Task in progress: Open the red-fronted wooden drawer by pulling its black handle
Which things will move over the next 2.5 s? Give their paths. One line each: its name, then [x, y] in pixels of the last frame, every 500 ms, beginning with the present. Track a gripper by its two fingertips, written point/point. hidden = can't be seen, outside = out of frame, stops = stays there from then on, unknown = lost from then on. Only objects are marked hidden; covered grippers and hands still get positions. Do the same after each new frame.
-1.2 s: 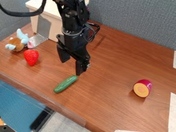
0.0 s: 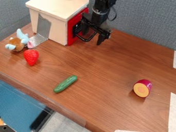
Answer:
red-fronted wooden drawer: [66, 22] [66, 22] [68, 23] [73, 25] [85, 30] [92, 33]
black robot gripper: [84, 35]/[98, 45] [84, 37]/[96, 47] [88, 39]/[96, 46] [95, 42]/[99, 45] [107, 48]/[112, 51] [114, 50]/[123, 55]

